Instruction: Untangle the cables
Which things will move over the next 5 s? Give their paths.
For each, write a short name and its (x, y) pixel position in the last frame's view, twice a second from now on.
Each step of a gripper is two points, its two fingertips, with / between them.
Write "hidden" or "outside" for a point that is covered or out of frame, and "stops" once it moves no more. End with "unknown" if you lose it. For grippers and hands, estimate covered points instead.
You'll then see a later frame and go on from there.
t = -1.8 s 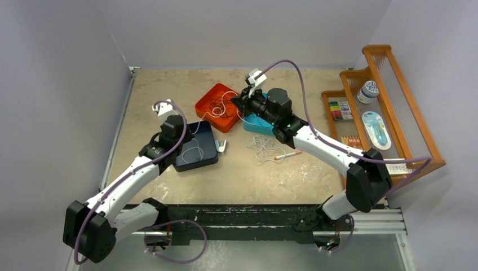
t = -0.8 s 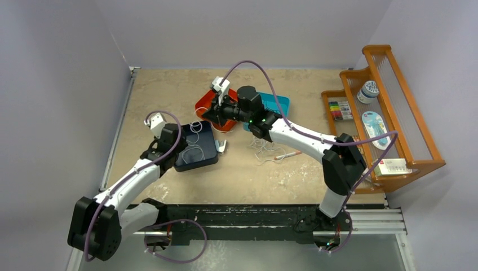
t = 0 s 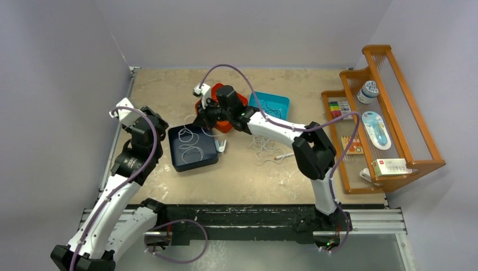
robot's left gripper: (147, 122)/(157, 115) (147, 123)/(157, 116) (148, 123)/(158, 116) (149, 123)/(159, 117) (149, 123)/(159, 116) (149, 124)/(159, 117) (147, 124)/(157, 117) (147, 124)/(157, 117) (147, 124)/(157, 117) (149, 124)/(159, 117) (156, 125)/(167, 118)
robot's right gripper: (193, 124)/(193, 124) (186, 130)/(186, 130) (185, 134)/(185, 134) (185, 138)/(185, 138) (190, 136)/(190, 136) (189, 126)/(189, 126) (178, 126)/(178, 126) (182, 136)/(182, 136) (190, 139)/(190, 139) (188, 136)/(192, 131) (203, 132)/(210, 127)

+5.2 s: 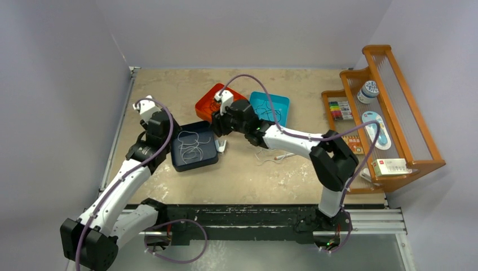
white cable: (264, 145) (264, 145) (264, 145) (264, 145) (264, 145) (264, 145) (264, 145) (264, 145) (262, 142) (257, 132) (252, 128)
robot's left gripper: (162, 127)/(173, 121) (190, 132)/(199, 130) (201, 144)/(208, 144) (202, 148)/(207, 148) (200, 141)/(201, 140) (196, 145)/(202, 144) (187, 133)/(197, 130) (188, 128)/(199, 126) (191, 128)/(202, 125) (211, 124)/(221, 123) (220, 119)/(229, 120)
robot's right gripper: (210, 127)/(216, 122) (221, 122)/(228, 118) (221, 124)/(228, 120) (222, 125)/(229, 121) (223, 125)/(230, 122) (227, 124)/(234, 120) (248, 125)/(256, 123) (260, 137)/(266, 137) (262, 139)/(262, 139) (261, 122)/(261, 122) (254, 118)/(254, 118)

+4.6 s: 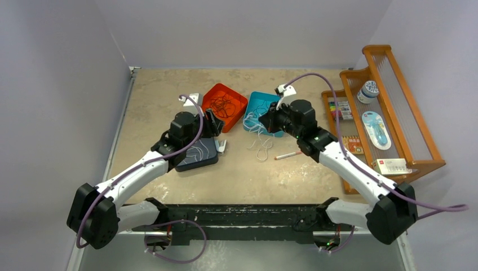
white cable: (255, 127) (251, 128) (250, 129) (250, 130) (250, 130) (250, 130) (249, 130) (244, 121) (235, 109) (231, 106) (224, 102)
robot's left gripper: (214, 122)/(223, 122) (221, 119)/(230, 120) (228, 125)/(237, 128) (230, 130)/(239, 132) (232, 129)/(240, 131) (234, 128)/(241, 130) (236, 128)/(237, 129) (223, 109)/(224, 109) (215, 82)/(216, 82) (214, 71)/(215, 71) (205, 56)/(206, 57)
robot's right gripper: (259, 118)/(259, 118) (253, 119)/(253, 119) (251, 120)/(251, 120) (250, 120)/(250, 120) (249, 121)/(249, 121) (248, 122)/(248, 122) (248, 122)/(248, 122) (264, 116)/(264, 116) (256, 135)/(260, 132) (246, 133)/(255, 124) (241, 138)/(246, 132)

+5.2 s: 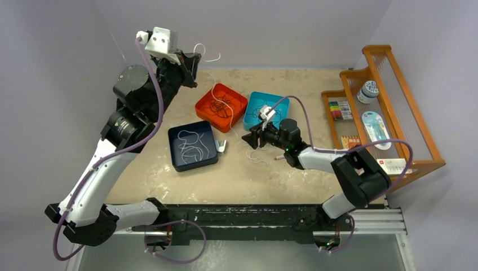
white cable: (220, 100) (219, 100) (219, 100) (219, 99) (221, 101) (216, 110) (219, 115) (223, 117) (226, 120) stops
white cable: (259, 153) (258, 153) (258, 153) (257, 148) (257, 143) (254, 149) stops
robot's left gripper: (198, 53)/(199, 53) (193, 51)/(194, 51) (193, 51)/(194, 51) (185, 57)/(186, 57) (185, 74)/(186, 74) (186, 79)/(187, 79) (198, 87)/(200, 87) (209, 98)/(210, 98) (210, 102)/(211, 102) (218, 107)/(219, 107) (218, 107)/(219, 107)
robot's right gripper: (242, 136)/(248, 129) (250, 133)/(259, 125) (240, 140)/(245, 133) (245, 128)/(245, 128) (256, 111)/(256, 111) (247, 132)/(247, 132) (263, 135)/(263, 135) (272, 126)/(272, 126) (269, 140)/(269, 140) (279, 141)/(279, 141) (287, 134)/(287, 134)

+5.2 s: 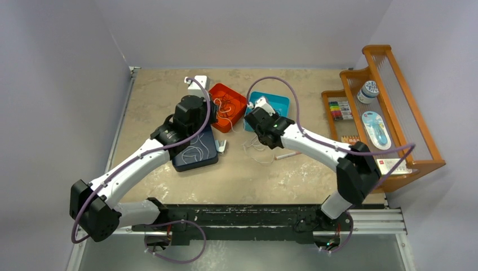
white cable: (228, 121) (219, 123) (202, 131) (196, 141) stops
robot's left gripper: (216, 106)/(217, 106) (193, 110)/(194, 110) (181, 123)/(182, 123) (174, 135)/(175, 135) (177, 137)/(178, 136) (173, 137)/(180, 133) (173, 131)/(182, 127) (184, 121)/(194, 118) (220, 124)/(231, 124) (242, 129)/(252, 131) (253, 135)/(262, 137)
robot's right gripper: (285, 127)/(285, 127) (241, 118)/(241, 118) (205, 117)/(205, 117) (198, 130)/(198, 130) (199, 128)/(199, 128) (197, 129)/(200, 126) (201, 125)/(207, 119) (226, 125)/(232, 121) (262, 117)/(269, 115) (290, 113)/(297, 114) (298, 113)/(306, 115)

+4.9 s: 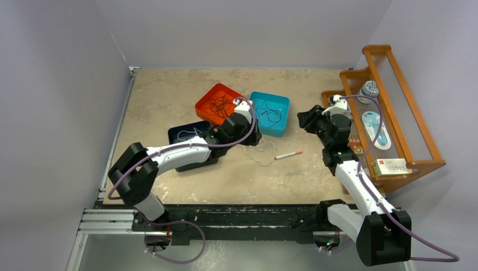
white cable: (258, 150) (258, 150) (259, 150) (260, 150) (261, 150) (261, 150) (254, 141) (254, 137) (253, 138) (253, 126) (252, 115)
robot's left gripper: (252, 134)/(261, 136) (252, 137)/(260, 139) (243, 138)/(251, 139) (241, 143)/(249, 145) (242, 147)/(248, 148) (247, 144)/(248, 145) (251, 127)/(252, 128) (249, 123)/(250, 124) (249, 122)/(250, 123) (248, 117)/(249, 117) (233, 94)/(234, 94)
robot's right gripper: (298, 113)/(306, 115) (298, 114)/(305, 116) (296, 114)/(303, 115) (294, 115)/(301, 117) (294, 116)/(301, 117) (294, 115)/(301, 116) (285, 116)/(293, 114) (263, 128)/(273, 123) (253, 134)/(264, 126) (255, 130)/(260, 128) (265, 124)/(266, 124)

